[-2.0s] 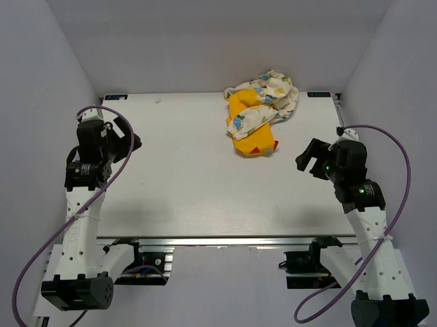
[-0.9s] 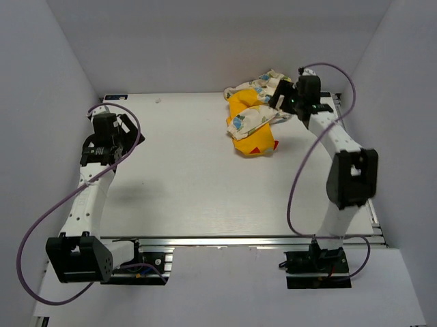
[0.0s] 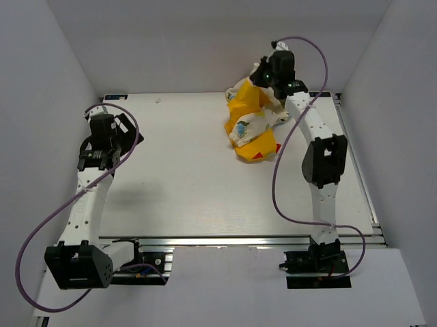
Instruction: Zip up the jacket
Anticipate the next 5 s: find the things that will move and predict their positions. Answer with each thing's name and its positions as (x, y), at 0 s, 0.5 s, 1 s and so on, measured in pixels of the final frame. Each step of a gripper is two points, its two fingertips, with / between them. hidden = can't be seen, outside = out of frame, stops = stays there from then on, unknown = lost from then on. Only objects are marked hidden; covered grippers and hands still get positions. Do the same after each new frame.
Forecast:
yellow and cream patterned hooded jacket: (255, 116) (214, 123) (232, 199) (232, 200) (232, 199) (231, 192) (236, 189) (236, 189) (237, 186) (250, 154) (254, 149)
robot's left gripper: (118, 148)/(138, 135) (114, 145)/(134, 131) (120, 165)/(139, 150) (161, 183)/(181, 175) (199, 183)/(215, 182) (186, 166)/(207, 163) (187, 163)/(207, 159) (207, 168)/(216, 166) (209, 163)/(209, 163) (171, 122)/(171, 122) (124, 121)/(124, 121)
robot's right gripper: (250, 76)/(250, 76) (269, 49)/(269, 49) (278, 160)/(298, 165) (274, 195)/(295, 198) (283, 221)/(288, 222) (298, 186)/(298, 186) (303, 166)/(303, 166) (301, 169)/(301, 169) (305, 165)/(305, 165) (330, 87)/(330, 87) (413, 57)/(413, 57)

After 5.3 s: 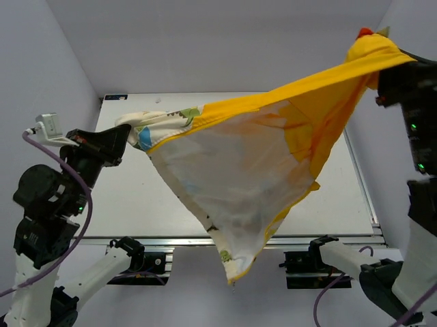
yellow and cream patterned hooded jacket: (256, 146) (245, 165) (243, 169) (243, 169) (245, 168) (252, 166) (258, 166) (259, 166) (258, 165) (242, 167) (237, 167)
robot's left gripper: (127, 122)/(127, 122) (163, 164)/(165, 163) (165, 174)/(185, 165) (136, 189)/(157, 174) (126, 189)/(147, 174) (156, 184)/(177, 175) (191, 177)/(210, 175) (205, 168)/(223, 166) (213, 156)/(213, 156) (149, 112)/(170, 112) (120, 127)/(140, 122)
robot's right gripper: (384, 43)/(384, 43) (268, 80)/(271, 80) (248, 108)/(269, 107) (176, 188)/(191, 175) (191, 182)/(191, 182) (234, 141)/(234, 141) (264, 157)/(264, 157) (263, 158)/(263, 158) (265, 163)/(265, 163) (227, 184)/(227, 184) (205, 202)/(219, 193)

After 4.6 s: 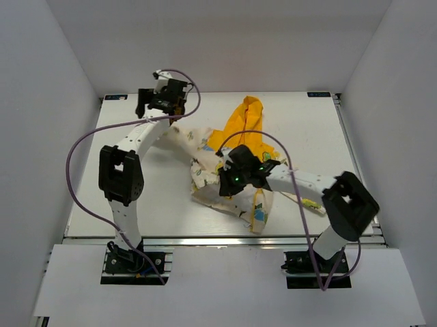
yellow and cream patterned hooded jacket: (239, 167) (237, 167) (235, 167) (229, 162) (224, 155) stops
robot's left gripper: (136, 112)/(156, 110) (129, 128)/(151, 122) (193, 171)/(212, 169) (187, 187)/(206, 184) (187, 178)/(207, 174) (179, 152)/(199, 149) (179, 184)/(198, 180) (167, 187)/(187, 181) (165, 184)/(185, 179) (164, 189)/(184, 183) (170, 183)/(189, 176)
robot's right gripper: (220, 194)/(221, 193) (210, 195)/(225, 186) (246, 201)/(263, 199) (245, 185)/(263, 186) (248, 162)/(265, 162) (261, 190)/(278, 190) (224, 195)/(239, 192) (211, 191)/(215, 190) (214, 191)/(214, 191) (224, 192)/(224, 192) (225, 166)/(245, 166)

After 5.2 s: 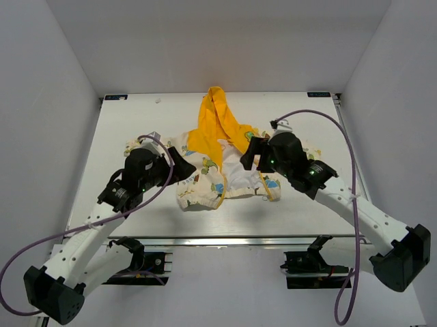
robot's left gripper: (177, 173)/(195, 167) (185, 182)/(203, 177) (185, 186)/(203, 182) (184, 188)/(203, 183) (184, 188)/(202, 184) (184, 189)/(202, 184) stops
robot's right gripper: (242, 159)/(262, 160) (271, 186)/(293, 186) (265, 192)/(278, 189) (270, 195)/(273, 194) (266, 196)/(270, 196) (265, 195)/(265, 195) (264, 190)/(264, 190) (249, 203)/(249, 203) (246, 213)/(247, 212) (249, 198)/(266, 192) (256, 204)/(272, 199)

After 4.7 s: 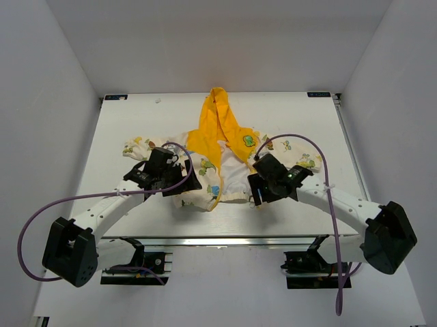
robot's left gripper: (182, 191)/(201, 187) (181, 191)/(200, 187) (181, 192)/(200, 188) (181, 193)/(200, 189) (182, 195)/(201, 191) (187, 202)/(206, 202) (190, 204)/(208, 207) (190, 195)/(211, 204) (191, 197)/(209, 206) (196, 205)/(206, 209) (200, 203)/(200, 203)
robot's right gripper: (256, 201)/(273, 196) (259, 205)/(273, 201) (256, 204)/(268, 202) (261, 204)/(264, 204) (259, 203)/(259, 203) (246, 191)/(246, 191) (247, 191)/(247, 191) (248, 192)/(248, 192) (249, 194)/(249, 194) (250, 194)/(250, 194) (253, 192)/(253, 192)

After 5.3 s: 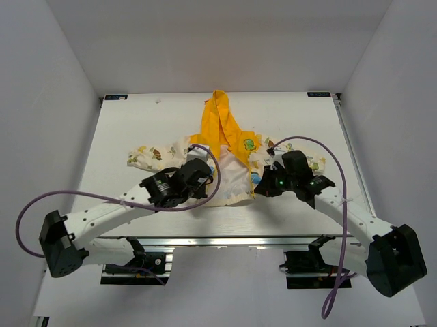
yellow and cream patterned hooded jacket: (223, 159) (224, 163) (224, 165) (225, 163) (226, 162) (227, 164) (227, 165) (227, 166) (227, 166) (228, 167) (231, 169)
robot's left gripper: (203, 185)/(203, 185) (217, 171)/(217, 171) (227, 161)/(227, 161) (230, 163)/(230, 163) (229, 164)/(229, 164) (222, 156)/(222, 156) (226, 156)/(226, 156) (225, 159)/(225, 159) (226, 162)/(226, 162) (227, 163)/(227, 163) (233, 173)/(233, 173)
robot's right gripper: (255, 190)/(255, 190) (243, 180)/(243, 180) (238, 171)/(238, 171) (242, 160)/(242, 160) (243, 155)/(243, 155) (239, 165)/(239, 165) (238, 161)/(238, 161) (239, 161)/(239, 161) (238, 161)/(238, 161) (240, 160)/(240, 160) (238, 166)/(238, 166)

